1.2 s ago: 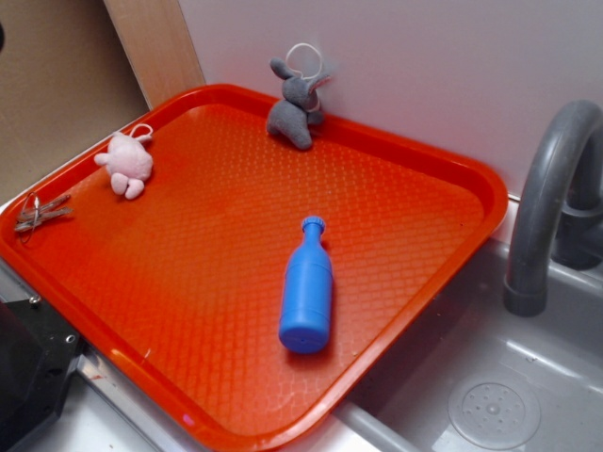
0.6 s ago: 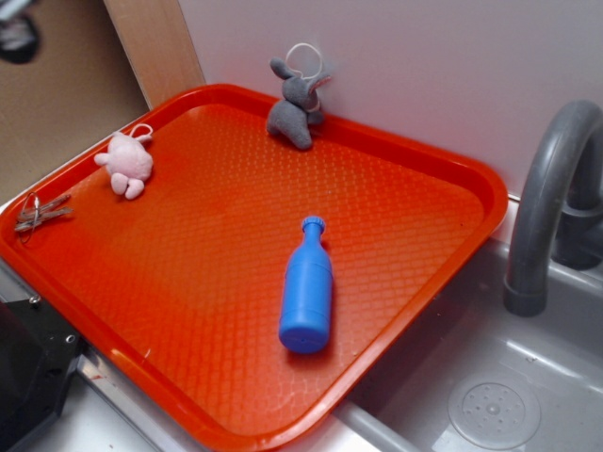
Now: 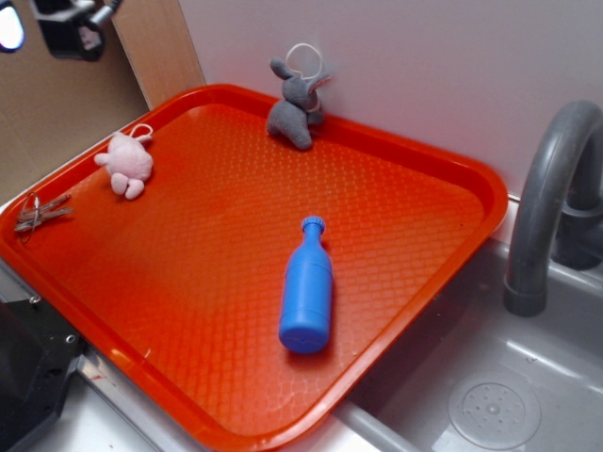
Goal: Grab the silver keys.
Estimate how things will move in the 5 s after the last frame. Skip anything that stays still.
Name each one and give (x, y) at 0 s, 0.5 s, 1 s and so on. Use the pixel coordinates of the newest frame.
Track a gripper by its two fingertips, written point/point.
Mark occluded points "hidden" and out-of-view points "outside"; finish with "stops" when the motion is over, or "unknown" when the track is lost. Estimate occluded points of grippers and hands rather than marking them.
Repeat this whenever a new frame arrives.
robot's right gripper: (22, 53)/(83, 61) outside outside outside/(51, 140) (49, 184)/(112, 177) (49, 194)/(112, 189) (39, 183)/(100, 176) (18, 199)/(78, 195) (10, 211)/(70, 209) (8, 220)/(59, 220) (24, 215)/(47, 216)

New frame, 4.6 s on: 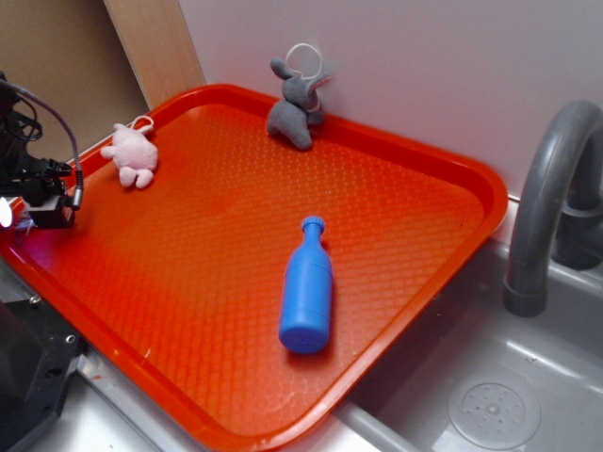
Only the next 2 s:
silver keys: (38, 218) (34, 214) (24, 213) (12, 156) (9, 98)
robot's right gripper: (10, 219)/(54, 219) (29, 213)/(49, 214) (15, 191)/(32, 192) outside outside

